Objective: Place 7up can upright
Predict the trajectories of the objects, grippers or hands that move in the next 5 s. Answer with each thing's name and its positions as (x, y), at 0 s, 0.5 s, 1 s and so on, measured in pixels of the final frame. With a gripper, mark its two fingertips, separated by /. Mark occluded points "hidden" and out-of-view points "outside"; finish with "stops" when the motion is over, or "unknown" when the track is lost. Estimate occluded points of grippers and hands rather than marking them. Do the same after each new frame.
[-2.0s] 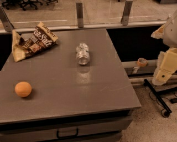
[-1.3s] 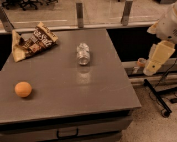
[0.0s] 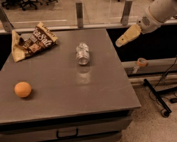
silver 7up can: (83, 54) (84, 54) (84, 54) (84, 54) (84, 54) (83, 54) (83, 54) (84, 53) (85, 52) (86, 50) (84, 47)
robot gripper: (118, 45)/(144, 30) (113, 43)/(140, 31) (100, 36)/(129, 35) (82, 32)/(114, 36) (68, 32)/(104, 38) (65, 37)/(101, 43) (62, 42)/(98, 49) (68, 47)/(96, 51) (72, 48)/(95, 49) (77, 48)/(94, 47) (76, 45)/(88, 42)

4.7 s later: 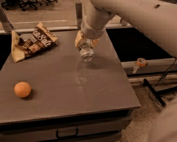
silver 7up can: (86, 50) (83, 45) (80, 41) (76, 36) (74, 35) (81, 39) (88, 43) (93, 46) (93, 46) (93, 44) (91, 38)
robot gripper: (78, 48)/(93, 47) (75, 43)/(85, 40) (71, 37)/(78, 33) (67, 32)/(73, 29) (65, 32)/(70, 29) (73, 36)/(80, 33) (82, 41)/(90, 38) (88, 44)/(96, 41) (88, 44)/(97, 41) (87, 42)/(96, 39) (85, 37)/(94, 33)

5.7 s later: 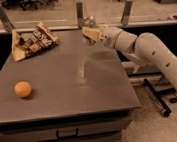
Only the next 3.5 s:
silver 7up can: (89, 31) (85, 34) (81, 36) (80, 43) (79, 49) (80, 51) stops
robot gripper: (83, 30)/(92, 26) (79, 34)/(88, 28) (74, 39)/(84, 29) (74, 45)/(83, 36) (74, 51)/(83, 42) (74, 54)/(84, 44) (75, 59)/(88, 42) (86, 57)/(105, 34)

